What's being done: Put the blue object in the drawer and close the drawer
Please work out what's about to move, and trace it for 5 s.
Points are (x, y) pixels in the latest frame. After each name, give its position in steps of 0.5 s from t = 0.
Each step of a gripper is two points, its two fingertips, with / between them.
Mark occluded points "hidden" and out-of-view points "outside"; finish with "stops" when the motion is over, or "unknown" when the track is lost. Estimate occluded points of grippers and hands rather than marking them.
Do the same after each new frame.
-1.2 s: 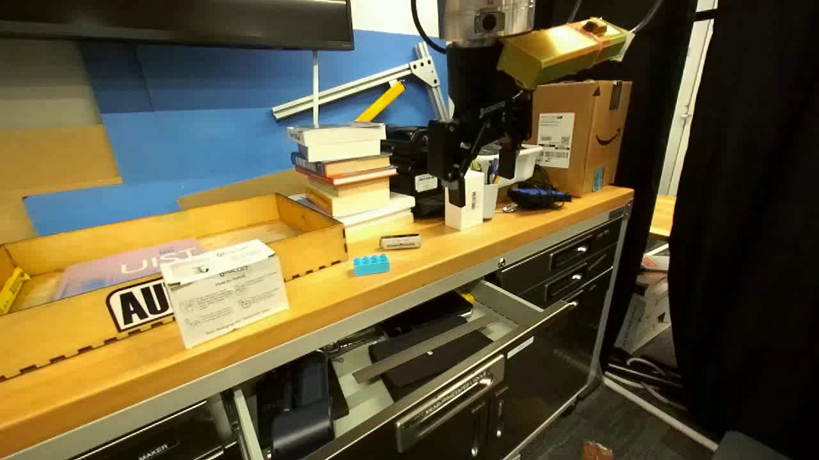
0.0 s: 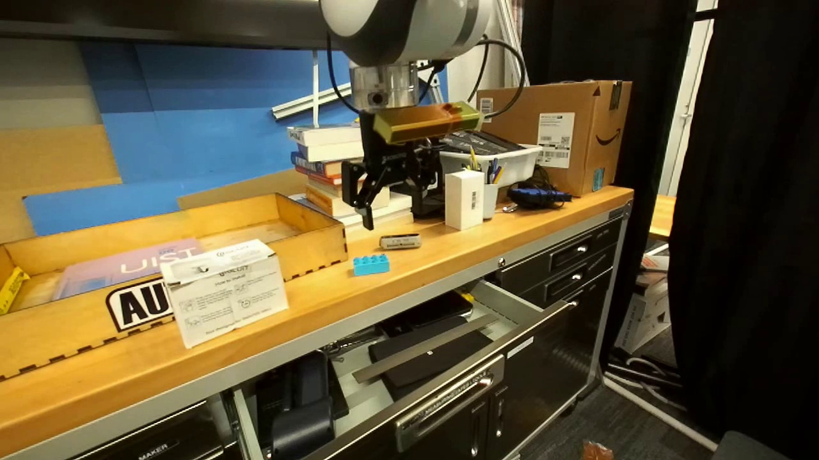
blue toy brick: (371, 264) (371, 264) (371, 264) (368, 264) (379, 256) (411, 276) (434, 307) (426, 348) (426, 348) (426, 348) (411, 335)
black metal drawer: (402, 374) (402, 374) (402, 374) (402, 374) (402, 374) (402, 374) (402, 374) (402, 374) (402, 374) (402, 374) (386, 368)
gripper: (418, 212)/(374, 227) (401, 242)/(357, 254) (393, 255)/(348, 267) (387, 264)/(348, 273) (394, 256)/(362, 263) (431, 262)/(397, 271) (452, 306)/(417, 317) (451, 326)/(403, 342) (492, 318)/(443, 335) (543, 351)/(492, 372) (533, 357)/(482, 375)

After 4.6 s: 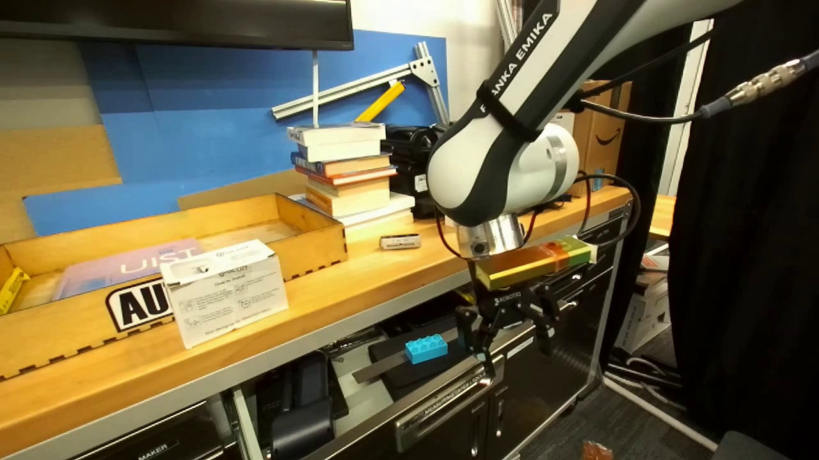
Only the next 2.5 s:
blue toy brick: (426, 348) (408, 332) (397, 323) hidden hidden hidden
black metal drawer: (402, 374) (382, 366) (368, 361) (364, 359) (359, 356) (357, 355)
gripper: (546, 354)/(495, 374) (524, 353)/(474, 369) (479, 333)/(433, 345) (445, 319)/(399, 330) (438, 282)/(385, 293) (440, 240)/(378, 251)

